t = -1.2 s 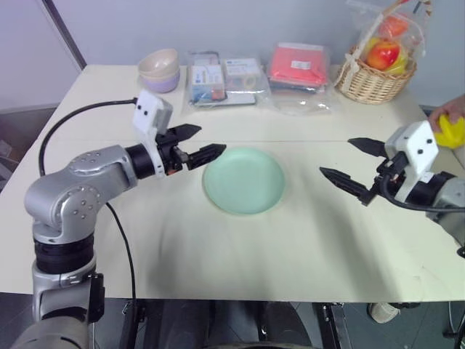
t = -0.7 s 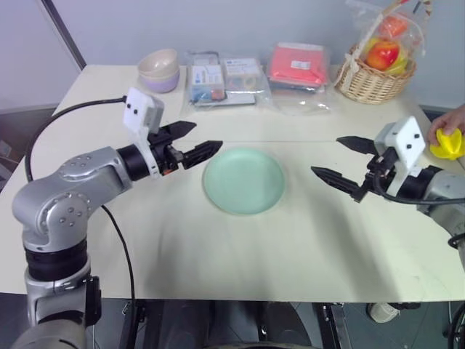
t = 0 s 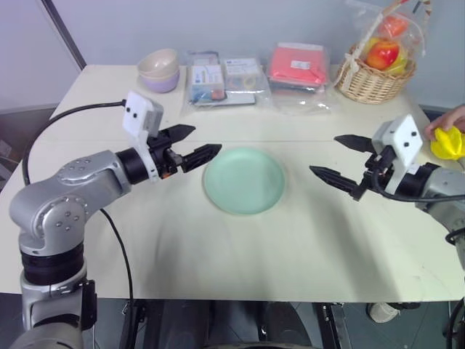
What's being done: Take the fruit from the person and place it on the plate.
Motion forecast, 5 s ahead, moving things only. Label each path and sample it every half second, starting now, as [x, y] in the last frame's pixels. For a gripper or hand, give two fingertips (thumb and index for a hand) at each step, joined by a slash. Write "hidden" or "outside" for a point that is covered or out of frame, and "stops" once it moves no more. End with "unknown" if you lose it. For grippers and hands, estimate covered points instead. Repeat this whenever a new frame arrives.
yellow star fruit: [448, 143] [363, 104] [287, 70] [288, 67] [287, 66] [287, 64] [283, 81] [270, 126] [256, 165] [252, 179] [254, 182]
left gripper: [195, 128]/[222, 145] [196, 126]/[222, 144] [197, 124]/[224, 142] [198, 123]/[225, 141] [197, 122]/[224, 140] [197, 121]/[224, 139] [194, 123]/[221, 140] [188, 128]/[215, 145] [184, 141]/[210, 158] [186, 155]/[210, 174] [188, 161]/[211, 181]
right gripper: [310, 167]/[334, 138] [307, 143]/[335, 117] [301, 106]/[332, 88] [286, 74]/[314, 72] [290, 66]/[302, 66] [296, 62]/[300, 61] [292, 79]/[296, 78] [278, 124]/[283, 122] [262, 164]/[268, 161] [256, 176]/[268, 164] [258, 177]/[278, 153]
hand on the left: [443, 130]/[431, 139] [354, 87]/[345, 94] [279, 48]/[269, 54] [279, 45]/[270, 51] [275, 43]/[266, 50] [273, 40]/[266, 47] [306, 60]/[299, 64] [389, 114]/[381, 113] [425, 140]/[415, 137] [427, 142]/[416, 138] [429, 143]/[418, 139]

